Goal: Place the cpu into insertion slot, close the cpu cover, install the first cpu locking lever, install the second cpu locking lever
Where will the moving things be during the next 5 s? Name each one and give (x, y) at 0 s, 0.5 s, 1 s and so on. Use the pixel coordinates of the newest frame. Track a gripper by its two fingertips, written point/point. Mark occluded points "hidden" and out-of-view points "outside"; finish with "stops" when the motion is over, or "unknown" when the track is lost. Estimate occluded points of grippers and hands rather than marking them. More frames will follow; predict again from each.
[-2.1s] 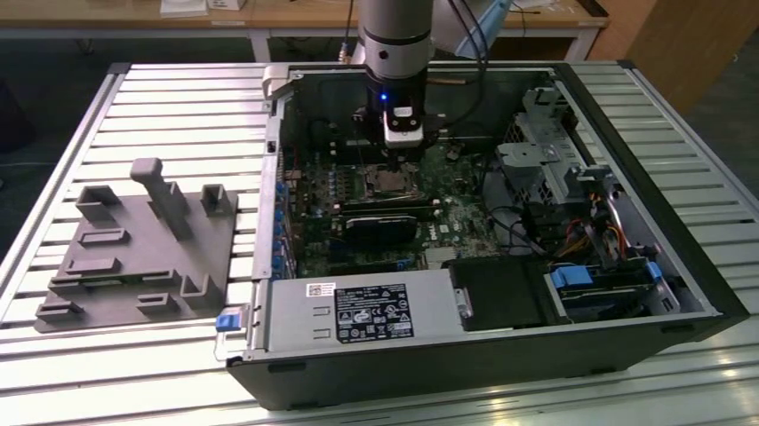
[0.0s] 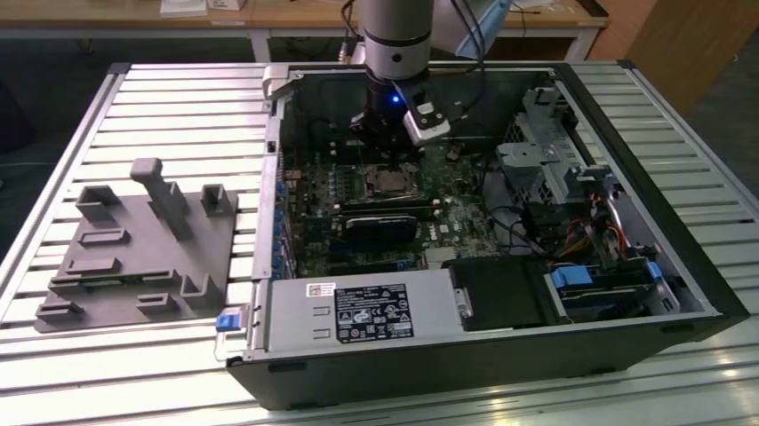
gripper: (394, 173)/(393, 173) (393, 172)/(393, 172) (393, 173)/(393, 173) (392, 173)/(391, 173) (388, 174)/(388, 174) (388, 175)/(388, 175) (387, 176)/(386, 176) (383, 178)/(382, 178) (378, 180)/(378, 180) stops

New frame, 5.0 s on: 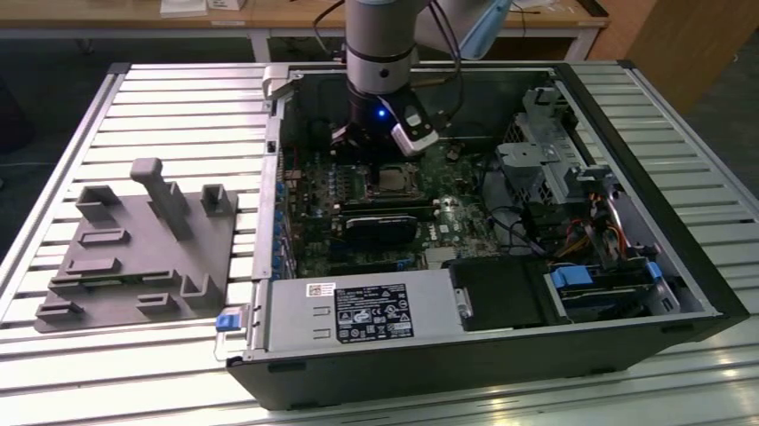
gripper: (374, 183)/(374, 183) (374, 184)/(374, 184) (374, 184)/(374, 184) (375, 183)/(374, 183) (375, 180)/(374, 180) (375, 178)/(375, 178) (378, 178)/(378, 178) (385, 178)/(385, 178) (392, 178)/(391, 178) stops

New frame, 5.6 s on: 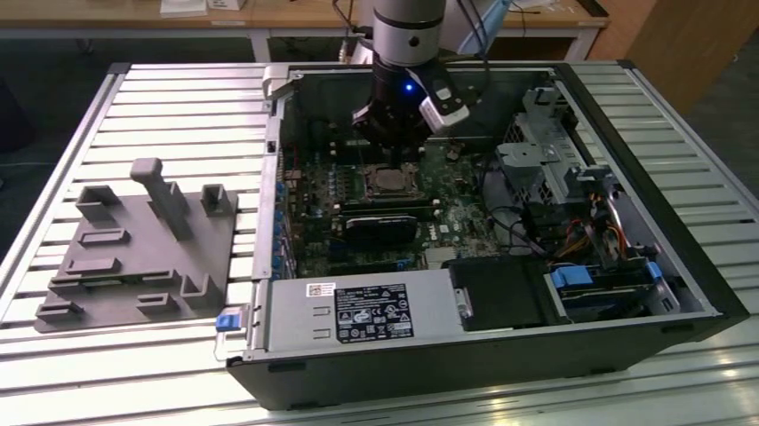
gripper: (394, 171)/(394, 171) (395, 167)/(394, 167) (395, 166)/(394, 166) (395, 166)/(394, 166) (394, 166)/(393, 166) (388, 166)/(387, 166) (380, 167)/(379, 167) (371, 167)/(371, 167) (363, 168)/(363, 168) (356, 167)/(356, 167) (353, 160)/(352, 160)

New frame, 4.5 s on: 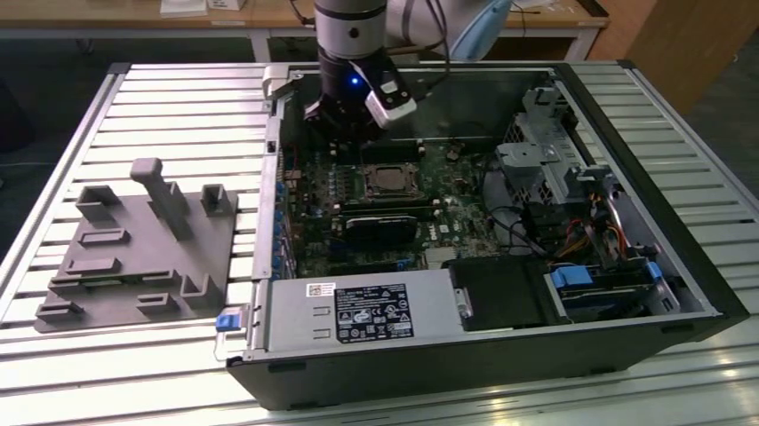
thin metal CPU locking lever: (359, 149) (359, 149) (359, 149) (359, 149) (364, 150) (369, 150) (374, 151) (378, 152) (380, 153) stops
gripper: (356, 167)/(356, 167) (353, 160)/(352, 160) (350, 153)/(349, 153) (347, 146)/(347, 146) (347, 144)/(346, 144) (351, 144)/(351, 144) (360, 143)/(360, 143) (372, 143)/(372, 143) (377, 142)/(377, 142) (378, 143)/(378, 143) (383, 145)/(383, 145)

